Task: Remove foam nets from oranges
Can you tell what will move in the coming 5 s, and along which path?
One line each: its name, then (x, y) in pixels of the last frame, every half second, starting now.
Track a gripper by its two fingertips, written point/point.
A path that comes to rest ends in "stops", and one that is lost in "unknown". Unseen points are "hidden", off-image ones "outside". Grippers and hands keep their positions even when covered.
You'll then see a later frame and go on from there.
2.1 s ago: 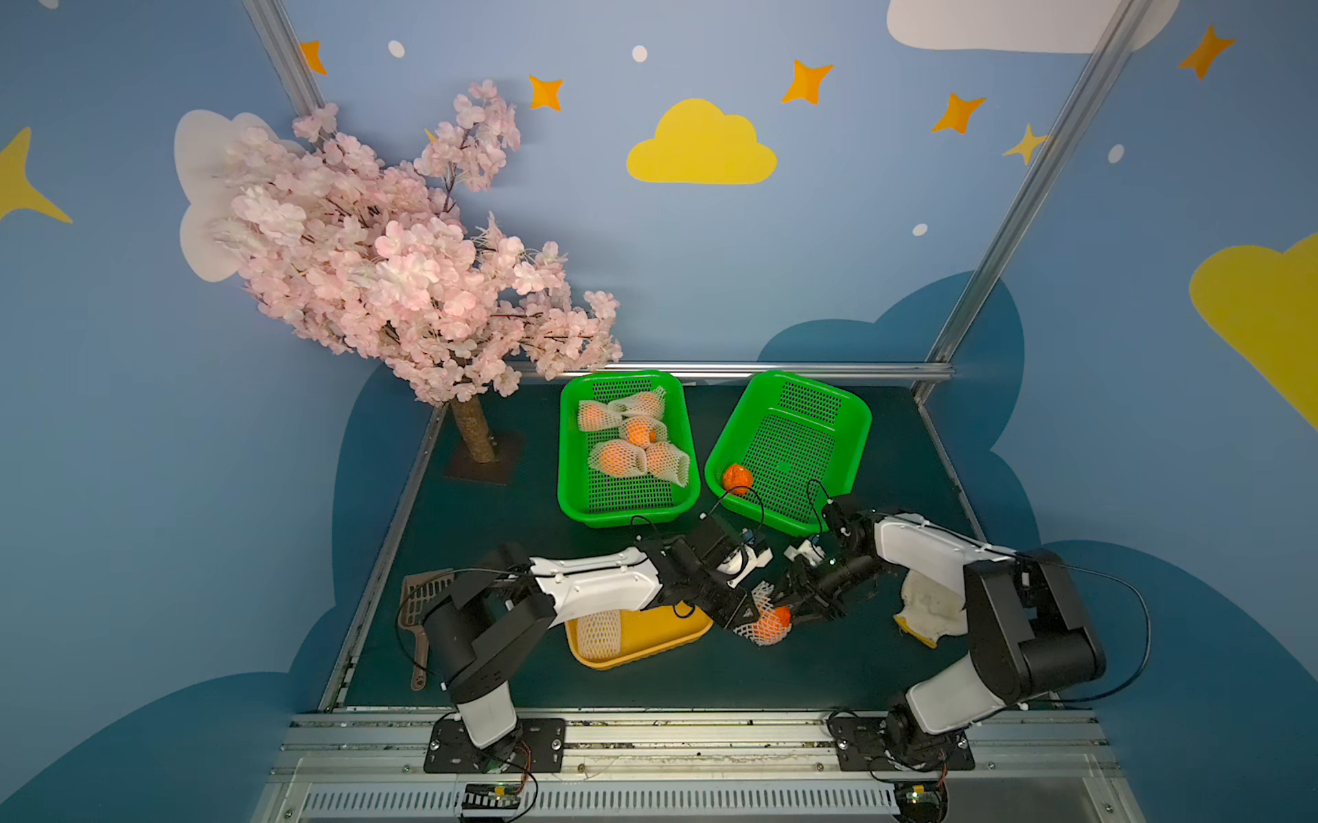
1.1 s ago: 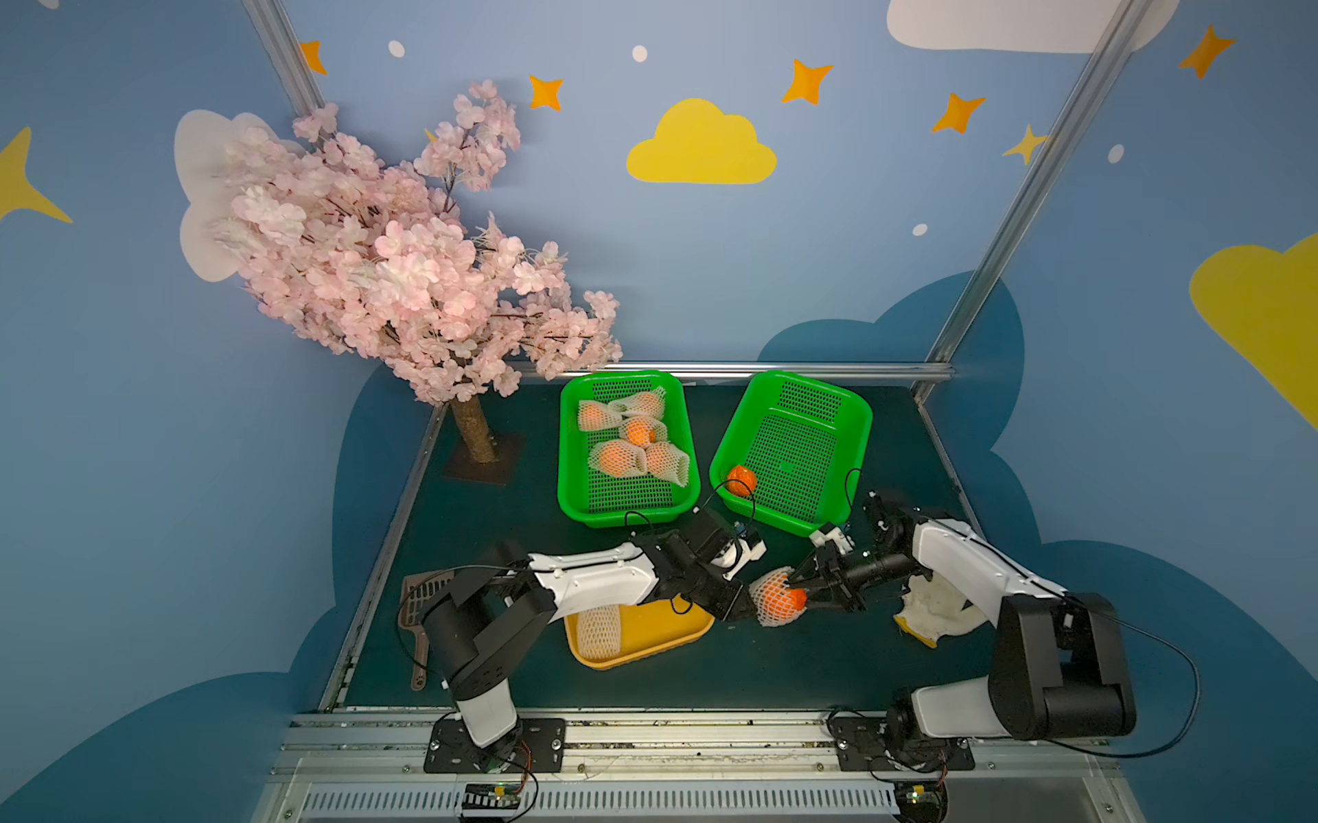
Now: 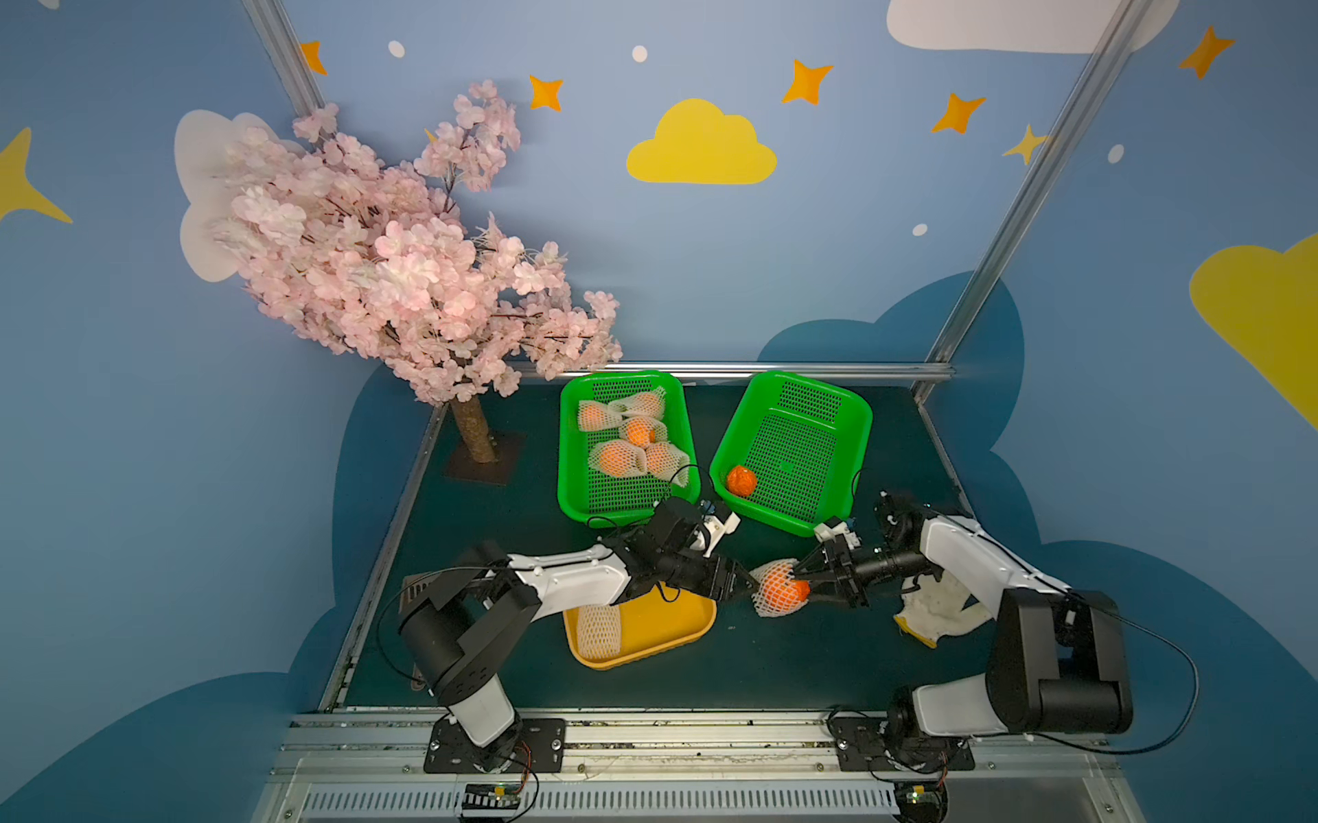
orange: (785, 588) (783, 586) (784, 583) (786, 580) (785, 568) (783, 560) (783, 560) (783, 560) (784, 557) (785, 551) (788, 545)
white foam net: (778, 588) (777, 585) (776, 581) (776, 579) (775, 568) (774, 559) (776, 556) (776, 556) (776, 553) (775, 549) (766, 541)
robot's left gripper: (738, 581)/(758, 587) (749, 574)/(761, 576) (756, 570)/(756, 570) (745, 567)/(745, 568) (724, 557)/(744, 551) (741, 547)/(758, 540) (754, 543)/(758, 541) (734, 530)/(734, 530) (734, 540)/(744, 533) (759, 544)/(766, 539) (763, 536)/(764, 536)
robot's right gripper: (790, 577)/(799, 593) (790, 574)/(798, 590) (788, 572)/(796, 589) (793, 570)/(799, 588) (793, 558)/(797, 576) (794, 547)/(795, 565) (794, 547)/(795, 565) (794, 547)/(795, 566) (795, 544)/(795, 563) stops

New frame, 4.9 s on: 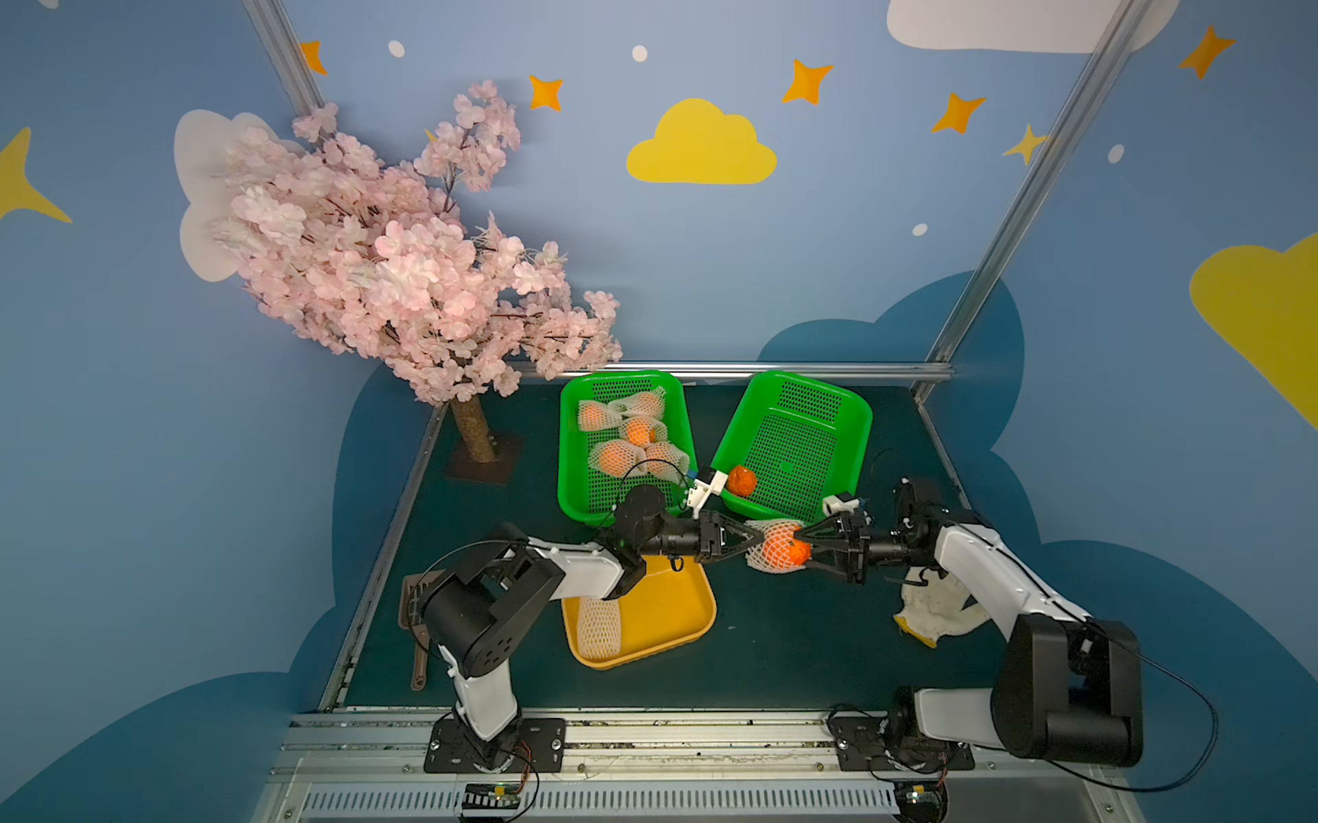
orange: (787, 547) (793, 536) (781, 535) (732, 535) (720, 519) (765, 479) (781, 484) stops
white foam net: (774, 545) (731, 525) (676, 494) (637, 492) (621, 516) (639, 576) (638, 592) (641, 584) stops
robot's left gripper: (762, 539)/(764, 538) (728, 512)/(728, 512) (661, 461)/(661, 461) (611, 452)/(611, 452) (615, 531)/(615, 531) (639, 573)/(640, 573) (628, 588)/(657, 580) (608, 507)/(646, 493) (605, 473)/(647, 455) (603, 472)/(633, 443) (603, 467)/(626, 434)
robot's right gripper: (795, 537)/(796, 556) (802, 531)/(803, 550) (779, 538)/(785, 555) (700, 566)/(713, 578) (716, 502)/(728, 515) (769, 460)/(783, 472) (778, 479)/(795, 487) (763, 476)/(794, 488) (782, 465)/(818, 472) (758, 531)/(793, 534) (762, 552)/(796, 554)

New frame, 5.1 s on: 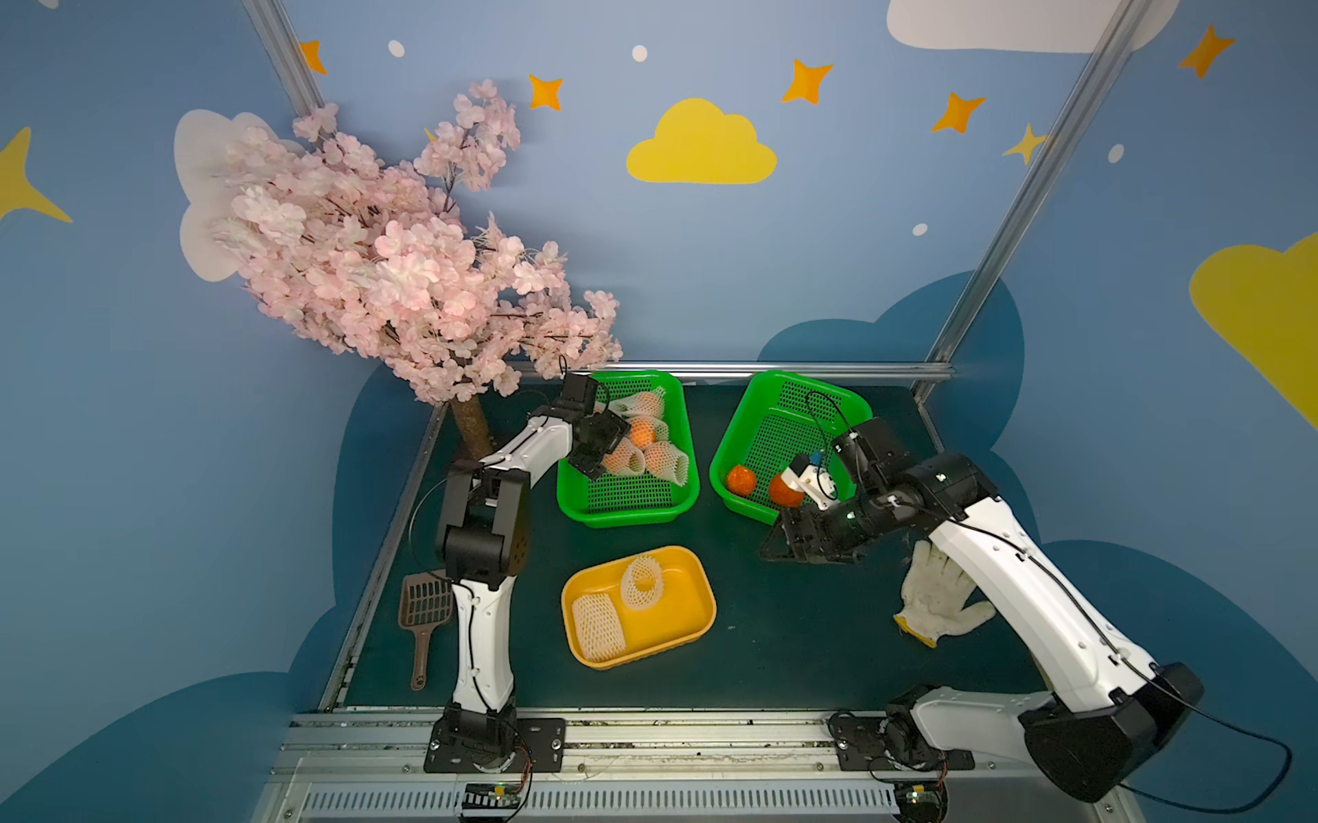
orange: (618, 459) (622, 457) (625, 456) (633, 456) (669, 466) (705, 477) (764, 561) (766, 589) stops
white foam net: (620, 459) (624, 459) (627, 457) (635, 456) (672, 464) (709, 473) (770, 564) (770, 596) stops
robot's left gripper: (603, 465)/(624, 434) (606, 463)/(624, 439) (610, 460)/(623, 445) (620, 448)/(625, 442) (631, 430)/(631, 430) (683, 441)/(683, 441) (778, 558)/(779, 558) (767, 586)/(793, 585) (745, 568)/(774, 573) (718, 570)/(739, 603) (768, 597)/(777, 640)
robot's right gripper: (761, 553)/(796, 556) (760, 552)/(795, 555) (759, 548)/(793, 551) (758, 545)/(792, 548) (760, 542)/(795, 547) (792, 532)/(827, 546) (811, 559)/(844, 580) (799, 589)/(828, 615) (776, 614)/(802, 638) (774, 604)/(774, 605) (774, 597)/(774, 598)

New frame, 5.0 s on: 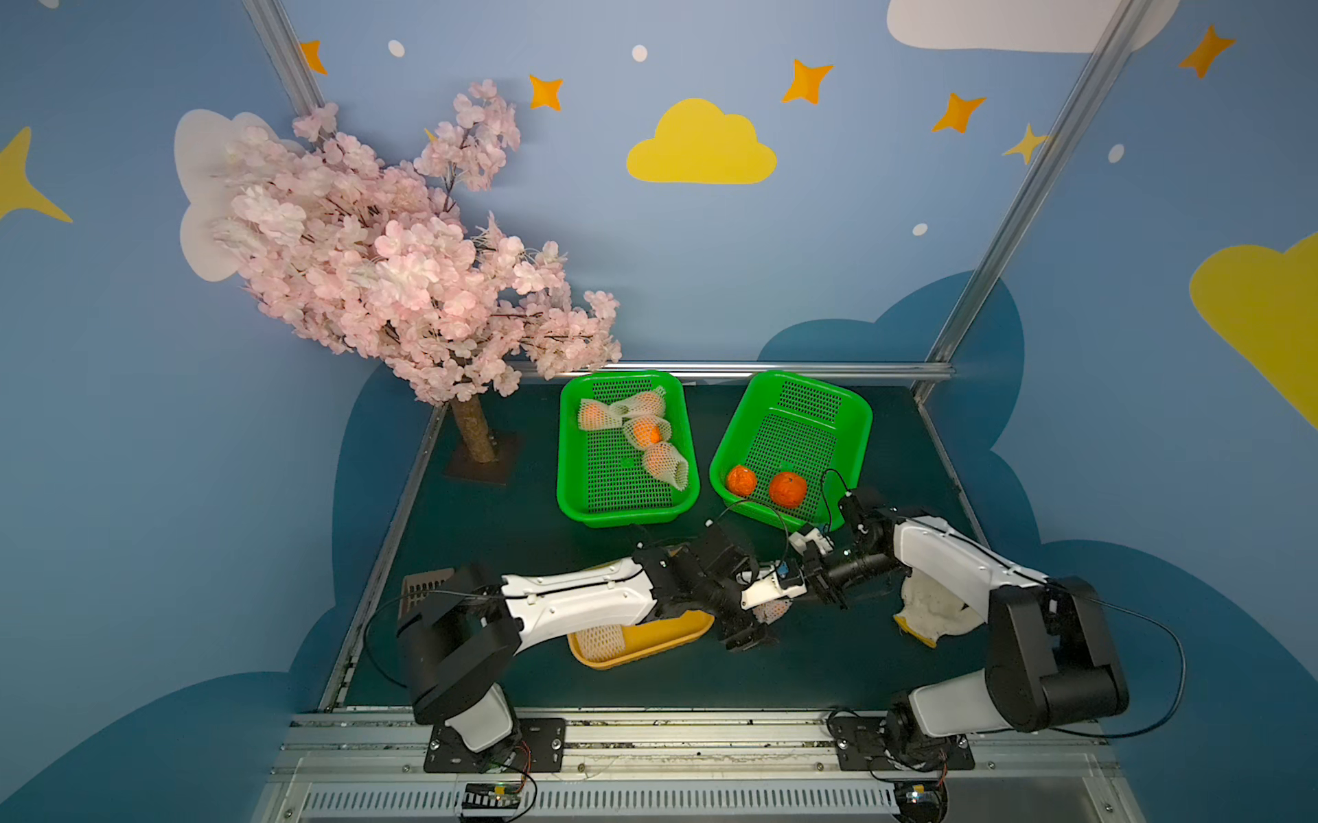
white foam net: (770, 601) (776, 604) (778, 594) (780, 582) (784, 577) (781, 570) (781, 571) (792, 563) (778, 545) (756, 547) (748, 546)
robot's left gripper: (770, 598)/(779, 639) (780, 599)/(782, 607) (783, 601)/(783, 601) (784, 574)/(785, 575) (788, 566)/(788, 566) (791, 566)/(792, 566) (781, 563)/(791, 561) (771, 509)/(787, 508) (731, 494)/(752, 518) (719, 520)/(739, 548) (756, 531)/(758, 534)
robot's right gripper: (774, 597)/(774, 597) (777, 600)/(777, 600) (787, 582)/(797, 603) (794, 589)/(811, 604) (787, 596)/(811, 596) (779, 580)/(799, 578) (786, 574)/(788, 574) (797, 568)/(798, 568) (785, 546)/(788, 549) (757, 544)/(759, 549) (759, 549)/(764, 556)

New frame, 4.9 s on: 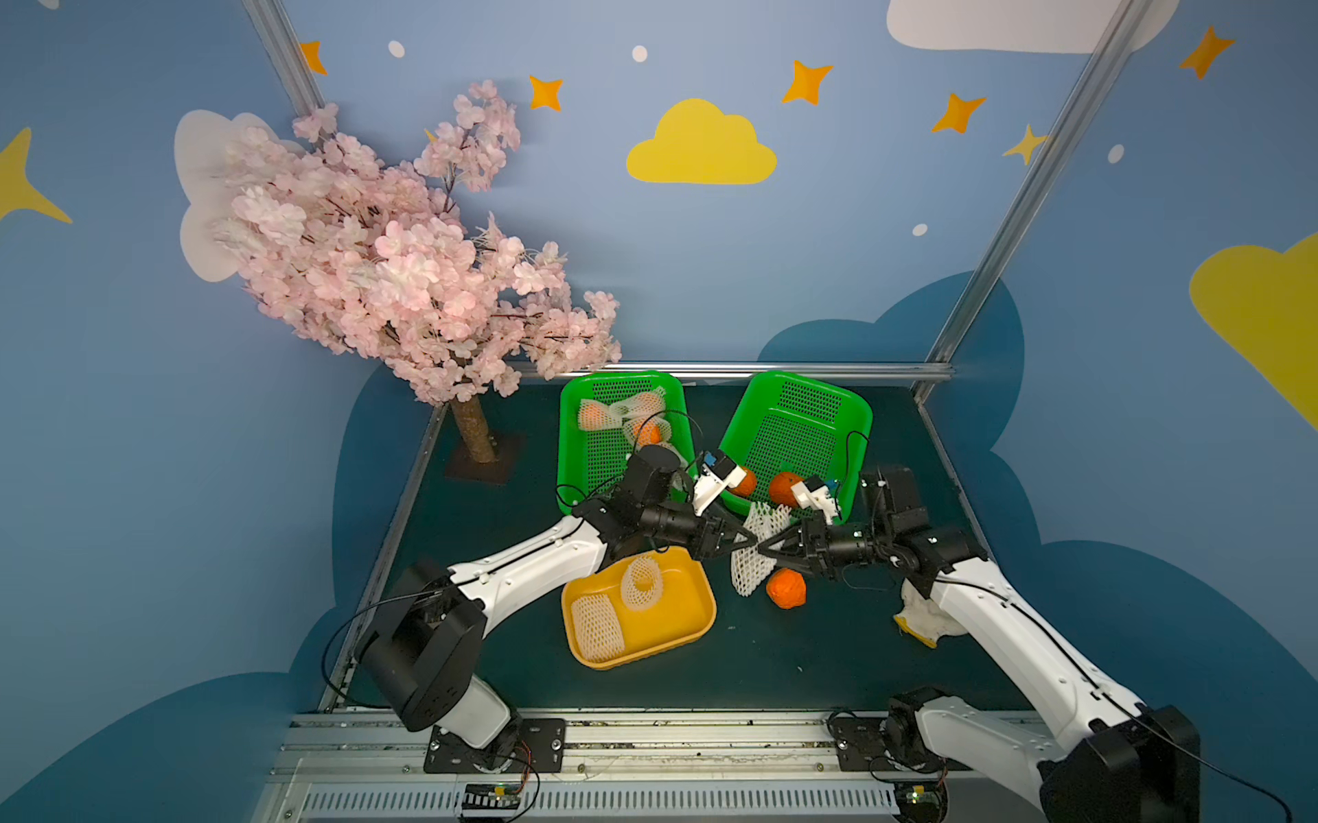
orange: (787, 588) (787, 588) (787, 588) (783, 585) (784, 581) (784, 576) (783, 568) (785, 593) (813, 500) (820, 444) (828, 475)
white foam net: (758, 547) (707, 540) (657, 584) (656, 592) (667, 596) stops
robot's left gripper: (750, 530)/(756, 539) (705, 519)/(706, 520) (648, 573)/(649, 573) (628, 560)/(656, 565) (619, 532)/(657, 537) (610, 511)/(652, 518) (599, 507)/(643, 516) (599, 506)/(643, 514) (609, 498)/(652, 511) (590, 497)/(638, 517) (590, 503)/(640, 517)
robot's right gripper: (759, 550)/(762, 555) (783, 557)/(807, 578) (780, 588)/(816, 605) (768, 593)/(802, 607) (767, 584)/(800, 596) (764, 578)/(798, 588) (769, 572)/(795, 578) (771, 600)/(794, 606) (796, 502)/(817, 515) (808, 444)/(829, 456) (820, 481)/(846, 490)

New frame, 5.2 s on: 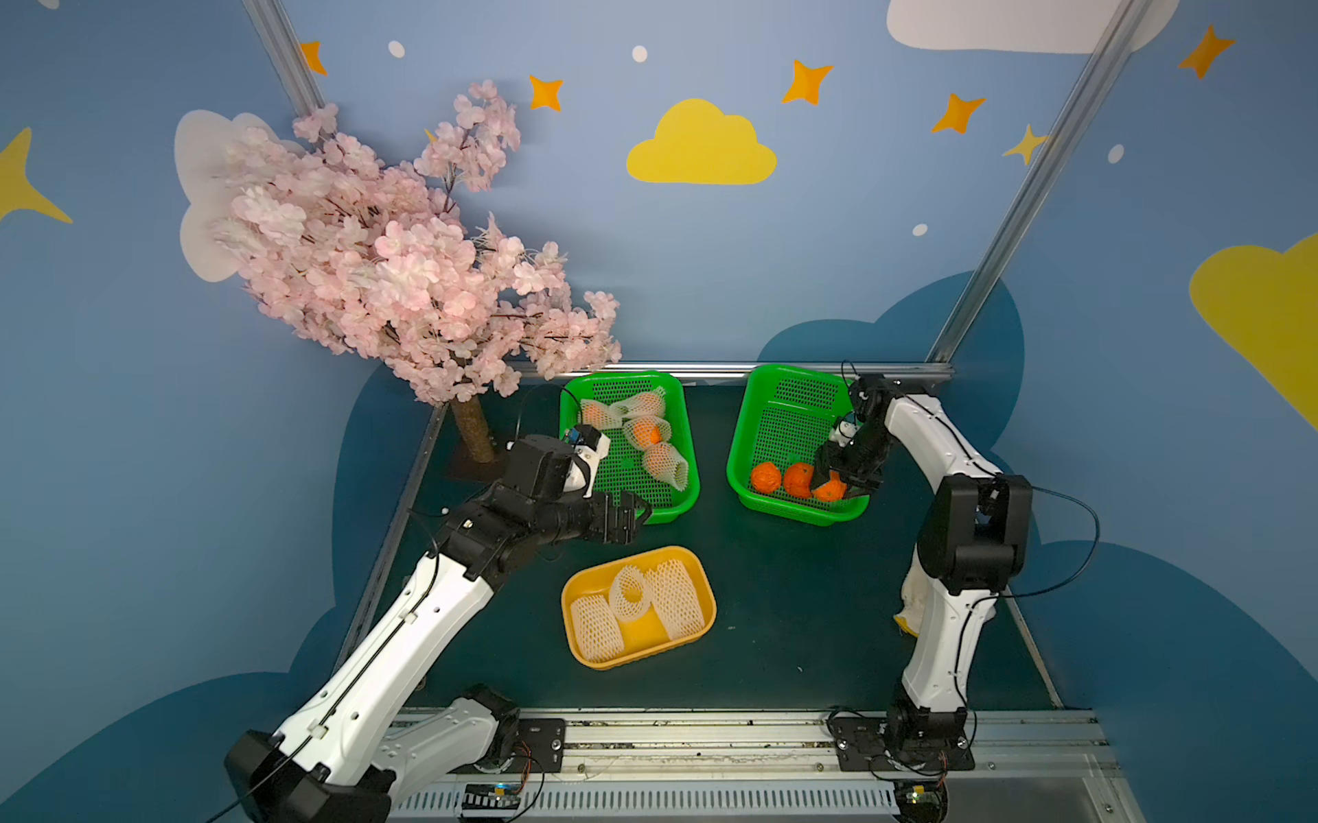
orange in white foam net: (665, 465) (665, 465) (665, 467) (665, 467) (665, 469) (664, 470) (667, 455) (721, 524) (774, 593) (764, 580) (776, 584)
robot's left gripper: (598, 501)/(647, 508) (615, 474)/(660, 464) (635, 470)/(674, 453) (640, 475)/(672, 447) (644, 470)/(669, 442) (648, 466)/(665, 450) (651, 442)/(669, 427) (702, 485)/(724, 473) (743, 562)/(766, 553) (741, 557)/(778, 546) (750, 553)/(777, 587)
robot's right gripper: (812, 488)/(841, 497) (810, 481)/(847, 491) (791, 502)/(829, 504) (791, 553)/(829, 554) (790, 560)/(827, 562) (791, 565)/(828, 565) (792, 561)/(828, 562) (817, 545)/(853, 558) (812, 500)/(824, 510) (813, 569)/(833, 583) (812, 571)/(833, 586)

